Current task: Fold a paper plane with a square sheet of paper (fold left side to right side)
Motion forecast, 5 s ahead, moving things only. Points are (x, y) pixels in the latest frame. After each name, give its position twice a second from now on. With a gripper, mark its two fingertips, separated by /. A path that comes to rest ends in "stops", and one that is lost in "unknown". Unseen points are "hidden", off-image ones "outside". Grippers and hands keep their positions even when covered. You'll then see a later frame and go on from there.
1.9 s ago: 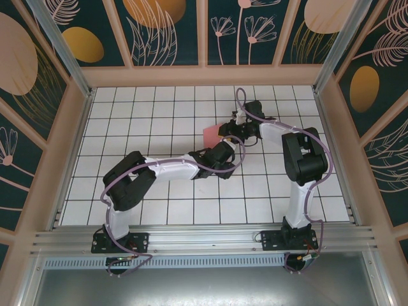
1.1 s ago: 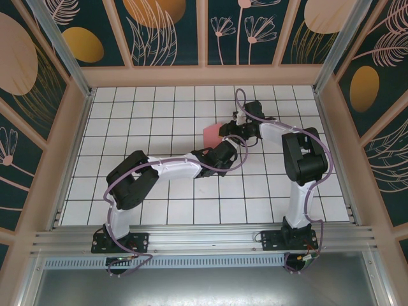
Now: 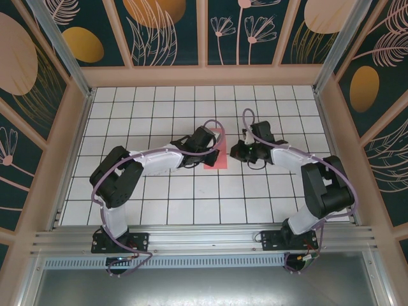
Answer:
robot's left gripper: (215, 155)/(215, 156) (211, 154)/(212, 154) (208, 154)/(209, 154) (206, 151)/(207, 151) stops
robot's right gripper: (231, 154)/(231, 154) (225, 167)/(225, 167) (225, 166)/(225, 166) (225, 166)/(225, 166) (225, 166)/(225, 166) (225, 166)/(225, 166) (225, 166)/(225, 166) (225, 165)/(225, 165) (228, 152)/(228, 152) (227, 149)/(227, 149) (224, 148)/(224, 148)

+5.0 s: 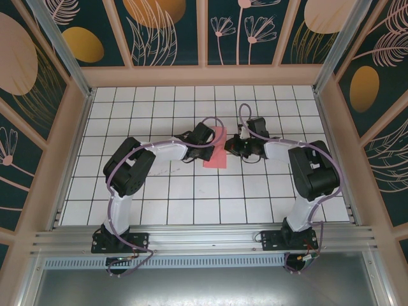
robot's left gripper: (206, 151)/(206, 151) (206, 151)/(207, 152) (206, 151)/(207, 151) (206, 151)/(207, 151) (198, 147)/(205, 149) (211, 153)/(215, 154) (209, 160)/(213, 161) (207, 162)/(210, 162) (207, 164)/(208, 164) stops
robot's right gripper: (224, 148)/(224, 148) (218, 145)/(218, 145) (215, 148)/(215, 148) (217, 150)/(217, 151) (217, 151)/(217, 151) (217, 151)/(217, 151) (217, 151)/(217, 151) (217, 151)/(217, 151) (217, 150)/(218, 150) (213, 155)/(213, 155) (211, 158)/(211, 158)

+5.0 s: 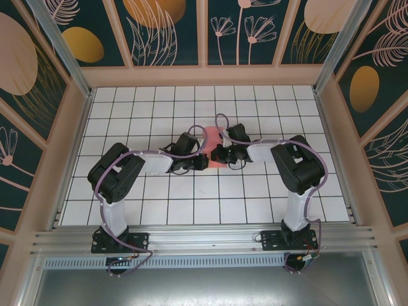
robot's left gripper: (207, 164)/(207, 164) (207, 164)/(207, 164) (206, 163)/(207, 164) (206, 164)/(206, 164) (206, 164)/(207, 164) (208, 161)/(209, 161) (206, 165)/(206, 165) (204, 165)/(204, 165) (199, 169)/(199, 169) (194, 149)/(204, 149) (203, 148)/(210, 148)
robot's right gripper: (211, 158)/(211, 158) (215, 155)/(215, 155) (220, 149)/(220, 149) (230, 144)/(230, 144) (214, 148)/(214, 148) (215, 148)/(215, 148) (215, 149)/(215, 149) (215, 149)/(216, 149) (217, 149)/(217, 149) (219, 138)/(223, 140) (228, 141)/(240, 144)

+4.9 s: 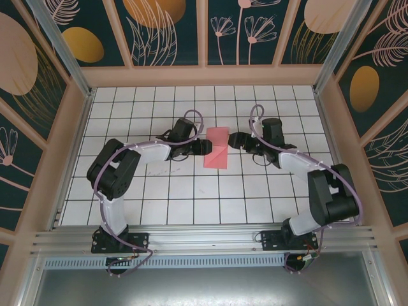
pink paper sheet: (216, 148) (216, 148) (216, 147) (217, 133) (217, 103) (204, 103) (203, 103) (203, 119) (204, 141) (205, 152) (208, 152)
robot's left gripper: (201, 147)/(211, 147) (204, 149)/(205, 149) (203, 149)/(205, 149) (187, 137)/(201, 137) (180, 113)/(190, 117) (198, 113)/(202, 119) (201, 116)/(201, 117) (203, 127)/(204, 127) (194, 155)/(194, 155) (203, 159)/(206, 160) (212, 158)/(224, 161)
robot's right gripper: (228, 139)/(240, 143) (224, 149)/(232, 153) (213, 142)/(221, 145) (215, 144)/(215, 144) (222, 100)/(222, 100) (207, 106)/(207, 106) (208, 107)/(208, 106) (236, 106)/(253, 108) (260, 126)/(282, 132) (260, 128)/(282, 134) (256, 132)/(278, 137)

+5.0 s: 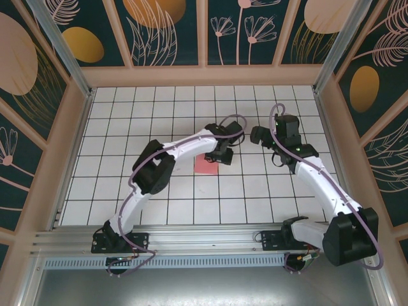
robot's left gripper: (212, 158)/(224, 160) (186, 135)/(199, 132) (188, 146)/(199, 142) (192, 152)/(202, 147) (197, 153)/(207, 148) (190, 146)/(202, 143) (182, 141)/(195, 137) (188, 149)/(199, 145) (192, 151)/(202, 147) (196, 152)/(207, 148) (197, 154)/(207, 150)
robot's right gripper: (256, 132)/(278, 138) (227, 135)/(242, 139) (210, 132)/(220, 135) (210, 136)/(219, 139) (211, 136)/(219, 139) (210, 137)/(218, 139) (209, 127)/(219, 129) (208, 138)/(216, 139) (209, 142)/(217, 144) stops

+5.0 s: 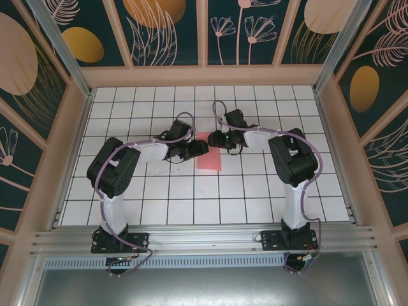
robot's left gripper: (197, 154)/(207, 150) (200, 153)/(204, 152) (202, 152)/(202, 152) (203, 150)/(203, 149) (204, 149)/(204, 149) (204, 150)/(204, 149) (189, 139)/(194, 136) (198, 132)/(200, 131) (205, 131)/(205, 131) (208, 141)/(209, 141) (207, 142)/(208, 141)
robot's right gripper: (209, 143)/(217, 144) (210, 142)/(218, 143) (212, 135)/(225, 135) (206, 163)/(224, 153) (203, 174)/(218, 160) (205, 162)/(208, 160) (204, 164)/(204, 164) (200, 161)/(200, 161) (200, 161)/(200, 161) (203, 161)/(203, 161) (209, 158)/(210, 158)

